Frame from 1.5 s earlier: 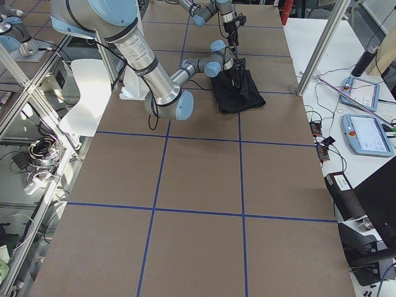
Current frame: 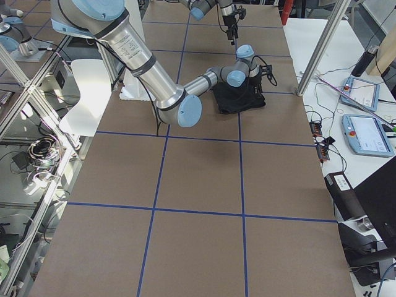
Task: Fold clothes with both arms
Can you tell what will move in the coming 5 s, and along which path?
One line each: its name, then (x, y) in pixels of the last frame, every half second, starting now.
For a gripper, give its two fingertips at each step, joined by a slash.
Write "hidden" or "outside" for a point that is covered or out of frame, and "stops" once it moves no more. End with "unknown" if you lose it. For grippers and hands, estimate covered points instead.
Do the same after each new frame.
robot's left gripper: (236, 35)/(233, 42) (236, 13)/(230, 20) outside/(227, 7) outside outside outside outside stops
robot's right gripper: (258, 95)/(258, 102) (246, 105)/(248, 118) (233, 139)/(238, 155) (214, 185)/(220, 205) (201, 207)/(206, 229) (198, 212)/(201, 236) (196, 214)/(198, 238) stops

